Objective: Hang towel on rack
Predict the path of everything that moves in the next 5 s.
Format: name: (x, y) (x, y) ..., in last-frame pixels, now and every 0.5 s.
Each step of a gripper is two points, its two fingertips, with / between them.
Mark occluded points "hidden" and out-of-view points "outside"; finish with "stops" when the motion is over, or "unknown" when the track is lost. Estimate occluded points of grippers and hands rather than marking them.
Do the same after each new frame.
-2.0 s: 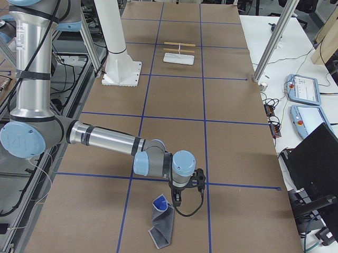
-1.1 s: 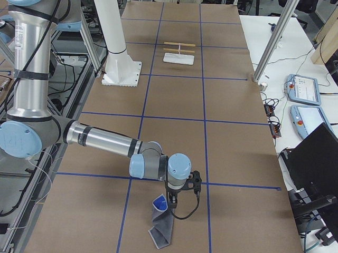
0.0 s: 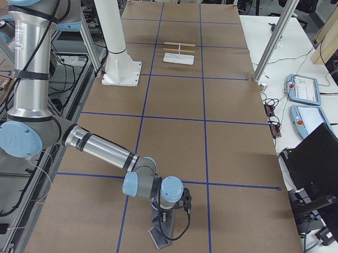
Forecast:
grey and blue towel: (162, 221) (170, 182) (178, 142) (186, 106) (193, 83) (199, 60) (204, 43) (208, 37) (208, 36) (208, 34) (209, 33)
robot's left gripper: outside/(177, 4) outside/(179, 4) (183, 0)/(181, 4) (189, 3)/(188, 6) (196, 12)/(198, 13) (196, 19)/(201, 20) (191, 30)/(201, 30) (193, 36)/(205, 32) (194, 37)/(206, 33) stops
robot's right gripper: (160, 204)/(161, 214) (167, 201)/(167, 201) (184, 147)/(184, 147) (189, 82)/(188, 82) (192, 52)/(192, 52) (202, 38)/(202, 39) (209, 26)/(209, 26) (212, 20)/(212, 20) (213, 17)/(213, 17) stops

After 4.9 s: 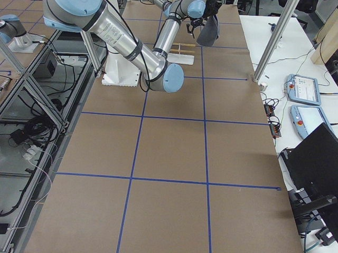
grey and blue towel: (209, 33) (208, 34) (208, 34) (208, 35) (207, 36) (202, 39) (191, 42) (181, 46) stops
robot's left gripper: (194, 39)/(206, 34) (195, 39)/(206, 35) (198, 39)/(204, 36) (202, 38)/(202, 37) (206, 33)/(206, 33) (207, 30)/(207, 30) (191, 38)/(191, 38) (179, 44)/(180, 44) (177, 43)/(177, 43) (182, 36)/(182, 36) (186, 33)/(186, 33)
robot's right gripper: (213, 15)/(213, 15) (213, 15)/(213, 15) (213, 15)/(213, 15) (212, 18)/(212, 18) (207, 35)/(197, 40) (202, 47)/(189, 53) (201, 60)/(190, 69) (202, 72)/(192, 82) (203, 76)/(194, 86) (204, 77)/(194, 87) (205, 80)/(195, 89)

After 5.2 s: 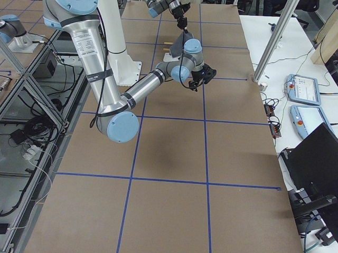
robot's left gripper: (186, 33)/(186, 33) (186, 34)/(187, 34) (184, 37)/(188, 35) (186, 31)/(192, 28) (192, 20)/(195, 21) (196, 11)/(194, 16) (191, 8)/(189, 13) (187, 8)/(185, 12) (185, 5)/(182, 9) (186, 3)/(184, 7) (188, 2)/(186, 6)
robot's right gripper: (206, 81)/(196, 91) (207, 82)/(197, 92) (208, 82)/(198, 92) (209, 83)/(200, 94) (210, 97)/(203, 109) (212, 116)/(208, 130) (201, 141)/(202, 157) (190, 160)/(193, 178) (187, 159)/(189, 177) (188, 154)/(192, 172) (190, 152)/(194, 169)

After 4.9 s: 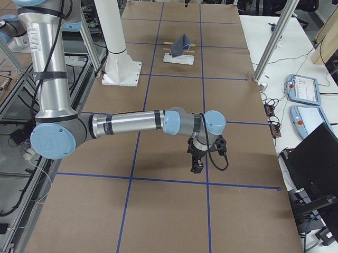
robot's right gripper: (190, 152)/(194, 169) (190, 151)/(194, 168) (190, 149)/(194, 167) (191, 149)/(194, 167) (191, 150)/(194, 167) (192, 148)/(196, 165) (192, 149)/(196, 166) (191, 146)/(195, 164) (192, 146)/(195, 163) (193, 143)/(197, 161) (192, 140)/(196, 158)

